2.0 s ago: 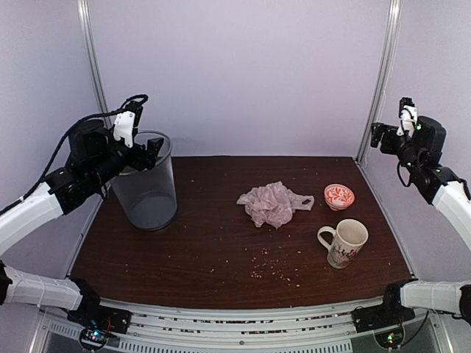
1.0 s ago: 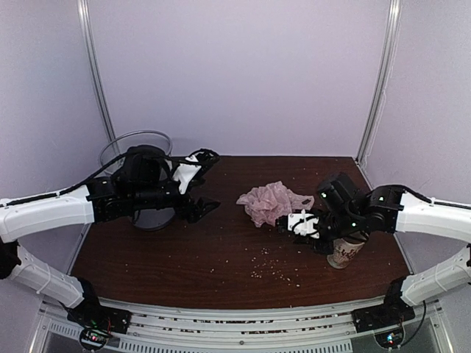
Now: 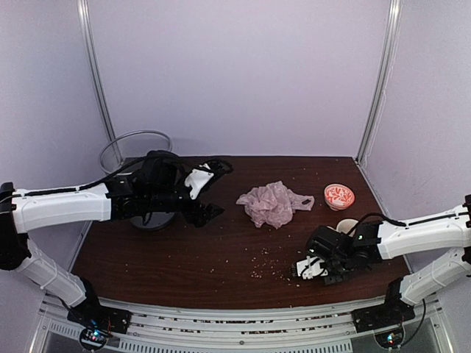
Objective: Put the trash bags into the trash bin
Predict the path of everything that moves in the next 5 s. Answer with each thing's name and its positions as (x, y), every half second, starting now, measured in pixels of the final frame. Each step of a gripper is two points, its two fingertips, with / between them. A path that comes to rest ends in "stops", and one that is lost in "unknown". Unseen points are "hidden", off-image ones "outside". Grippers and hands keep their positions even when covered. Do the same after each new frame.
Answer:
pink plastic bag: (272, 204) (272, 204) (272, 204) (272, 204) (272, 204) (272, 204) (267, 200) (251, 215) (241, 204) (240, 207) (242, 203)
cream patterned mug: (344, 243) (344, 242) (349, 232) (353, 220) (352, 215) stops
robot's left gripper: (208, 189)/(223, 211) (208, 187)/(223, 209) (209, 187)/(223, 210) (214, 191)/(227, 214) (228, 196)/(245, 218) (256, 196)/(278, 212) (256, 199)/(259, 201) (236, 204)/(236, 205) (220, 190)/(221, 190) (222, 189)/(222, 189) (225, 180)/(225, 180)
robot's right gripper: (322, 268)/(322, 268) (329, 271)/(329, 271) (341, 259)/(341, 259) (353, 244)/(354, 244) (328, 232)/(328, 229) (308, 214)/(309, 209) (321, 202)/(325, 196) (313, 220)/(317, 201) (289, 253)/(287, 226) (281, 253)/(281, 228) (279, 246)/(283, 222)

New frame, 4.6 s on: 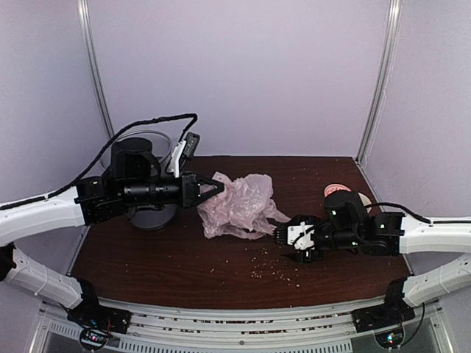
pink plastic bag: (240, 207) (242, 202) (245, 201) (252, 219) (264, 233) (271, 229) (287, 217) (292, 213) (292, 213) (293, 213) (288, 203)
robot's left gripper: (223, 187)/(223, 187) (225, 179)/(225, 179) (233, 161)/(234, 161) (215, 151)/(242, 159) (227, 237)/(237, 244) (240, 235)/(240, 235) (232, 218)/(235, 219) (227, 236)/(248, 244) (254, 237)/(272, 246) (259, 238)/(273, 242) (259, 229)/(260, 229)
robot's right gripper: (280, 255)/(281, 229) (279, 245)/(283, 221) (279, 240)/(279, 240) (279, 233)/(279, 233) (282, 224)/(282, 224) (285, 224)/(286, 224) (284, 229)/(284, 229) (285, 231)/(285, 231) (286, 229)/(286, 229) (286, 230)/(286, 230) (290, 216)/(290, 216)

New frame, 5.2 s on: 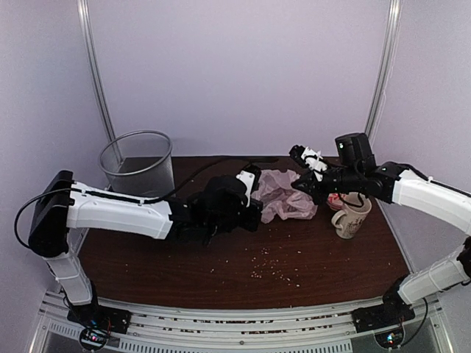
pink plastic bag: (283, 195) (278, 183) (283, 98) (274, 135) (266, 190) (264, 115) (255, 124) (255, 139) (264, 147) (275, 109) (280, 109)
robot's left gripper: (260, 204)/(260, 204) (248, 179)/(248, 179) (251, 84)/(252, 84) (217, 218)/(217, 218) (214, 146)/(215, 146) (225, 93)/(226, 93) (218, 124)/(219, 124) (180, 85)/(181, 85) (216, 156)/(216, 156) (218, 48)/(219, 48) (231, 168)/(231, 169)
robot's right gripper: (292, 185)/(292, 185) (297, 174)/(297, 174) (317, 68)/(317, 68) (306, 217)/(306, 217) (305, 153)/(305, 153) (296, 93)/(296, 93) (313, 110)/(313, 110) (333, 109)/(333, 109) (295, 153)/(295, 153) (313, 62)/(313, 62) (303, 184)/(303, 184)

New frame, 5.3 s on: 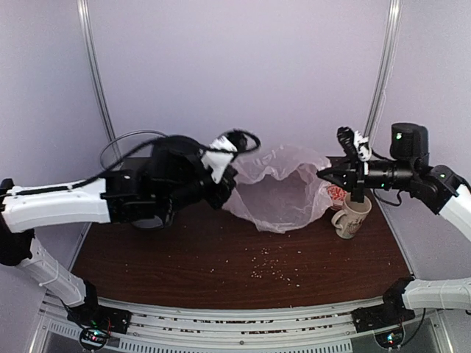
pink plastic bag: (276, 188) (277, 212) (261, 156) (270, 77) (257, 181) (271, 228) (274, 194) (269, 131) (267, 116) (269, 211) (277, 210)
robot's left gripper: (235, 170)/(236, 170) (237, 138)/(237, 138) (221, 84)/(221, 84) (212, 81)/(212, 81) (234, 166)/(234, 166) (232, 158)/(232, 158) (231, 118)/(231, 118) (236, 77)/(236, 78) (230, 211)/(230, 211) (234, 185)/(234, 186) (225, 169)/(254, 197)
robot's right gripper: (317, 174)/(317, 174) (304, 158)/(304, 158) (290, 98)/(290, 98) (325, 60)/(325, 60) (302, 164)/(302, 164) (292, 157)/(292, 157) (298, 103)/(298, 103) (314, 40)/(314, 40) (291, 206)/(291, 206) (289, 168)/(289, 168) (298, 148)/(298, 148)

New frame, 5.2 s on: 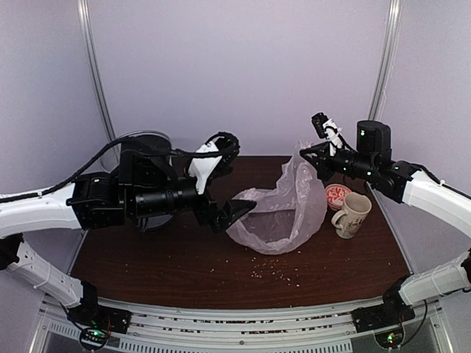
pink plastic bag: (281, 209) (280, 212) (282, 214) (282, 216) (282, 217) (282, 217) (283, 214) (297, 167) (320, 145) (346, 121) (353, 119)
grey mesh trash bin: (141, 181) (141, 181) (141, 181) (141, 181) (139, 183) (137, 186) (172, 194) (212, 203) (238, 203) (248, 202) (249, 202)
robot's left gripper: (232, 170)/(255, 205) (237, 189)/(256, 222) (156, 138)/(187, 146) (143, 147)/(167, 153) (153, 158)/(167, 163) (162, 166)/(164, 167) (196, 173)/(197, 174) (242, 193)/(243, 195) (269, 202)/(270, 204) (270, 181)/(289, 204) (254, 127)/(286, 149)
robot's right gripper: (301, 152)/(301, 152) (306, 150)/(306, 150) (309, 150)/(309, 150) (308, 151)/(309, 151) (308, 151)/(309, 151) (309, 152)/(309, 152) (313, 150)/(313, 150) (327, 85)/(327, 85) (337, 55)/(337, 55) (359, 24)/(360, 24) (360, 24)/(360, 24)

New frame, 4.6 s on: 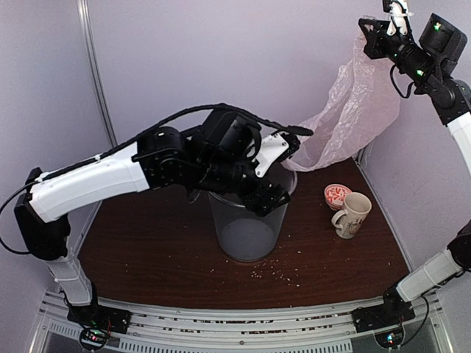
pink plastic bag: (351, 115) (353, 120) (349, 124) (348, 132) (349, 134) (351, 135) (354, 128) (358, 121) (362, 113) (316, 96) (293, 87)
robot's left gripper: (269, 176)/(288, 200) (256, 125)/(289, 146) (213, 104)/(245, 115) (214, 92)/(240, 103) (227, 98)/(247, 109) (242, 94)/(253, 101) (240, 89)/(257, 98) (258, 116)/(263, 120) (270, 86)/(270, 86) (213, 15)/(213, 15) (187, 10)/(188, 10)
robot's right gripper: (361, 22)/(361, 22) (360, 24)/(360, 24) (357, 25)/(357, 25) (351, 30)/(351, 30) (354, 31)/(354, 31) (352, 35)/(352, 35) (351, 36)/(351, 36) (358, 32)/(358, 32) (367, 7)/(367, 7) outside outside

